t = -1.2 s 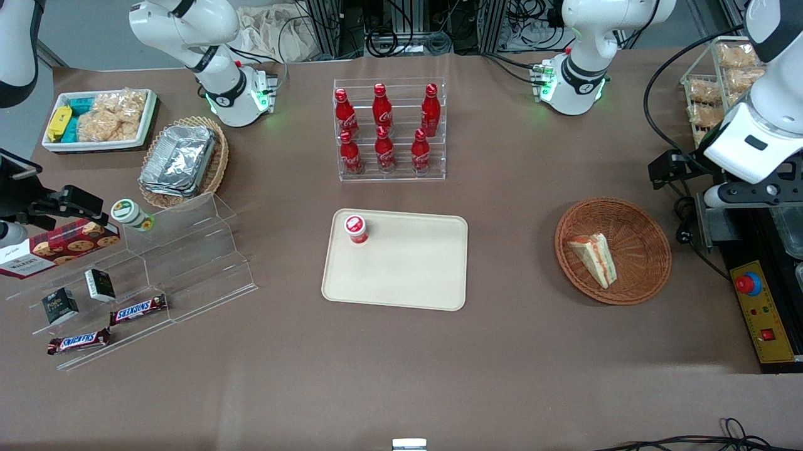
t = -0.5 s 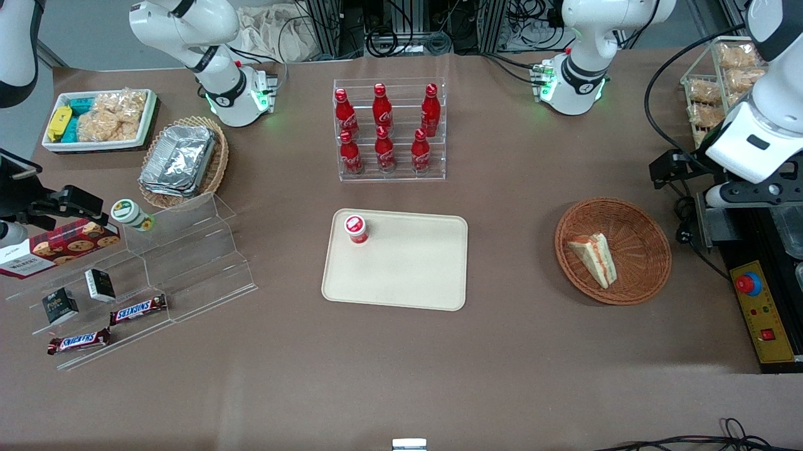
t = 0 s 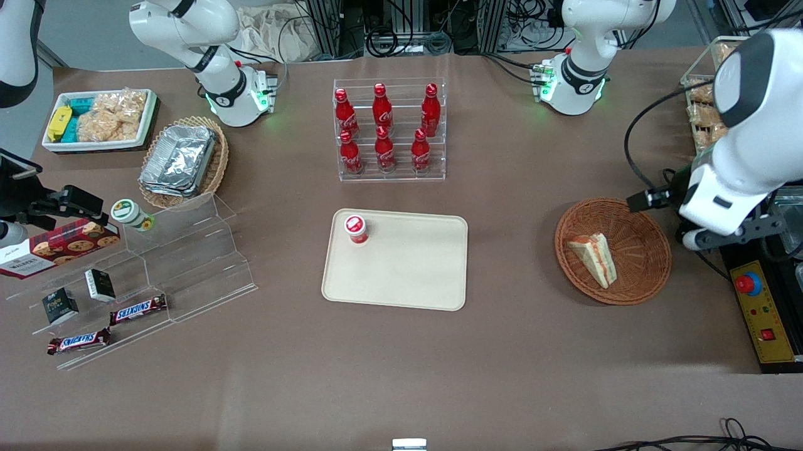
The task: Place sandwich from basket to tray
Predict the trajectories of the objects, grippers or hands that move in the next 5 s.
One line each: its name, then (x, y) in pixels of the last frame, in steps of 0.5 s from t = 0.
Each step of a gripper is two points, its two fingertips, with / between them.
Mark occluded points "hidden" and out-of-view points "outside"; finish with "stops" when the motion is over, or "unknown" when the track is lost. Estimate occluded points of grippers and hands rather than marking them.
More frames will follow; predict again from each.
wrapped triangular sandwich: (593, 258) (593, 258) (593, 258) (593, 258) (594, 258) (596, 259) (613, 242) (621, 225) (542, 218) (481, 213) hidden
gripper: (636, 215)/(682, 204) (619, 247)/(656, 232) (600, 266)/(632, 251) (590, 271)/(620, 257) (593, 267)/(614, 257) (599, 267)/(610, 262) (628, 265)/(641, 262) (624, 227)/(640, 226) (542, 195)/(558, 194) (457, 224)/(470, 223) (437, 266)/(448, 266)

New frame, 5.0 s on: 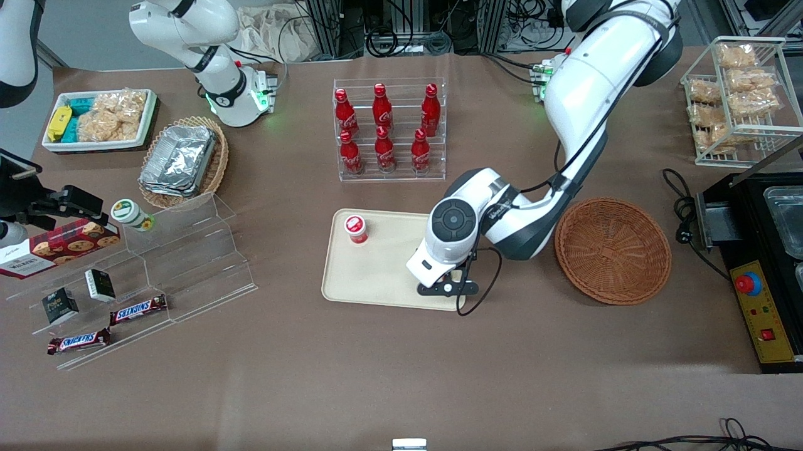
gripper: (438, 265)/(449, 265) (429, 267)/(441, 267) (419, 268)/(446, 268) (433, 275)/(471, 272) (491, 275)/(536, 268) (556, 264)/(604, 257) (612, 257)/(661, 252) (662, 231)/(716, 229) (663, 205)/(717, 202) (665, 198)/(719, 195) (667, 198)/(721, 196)

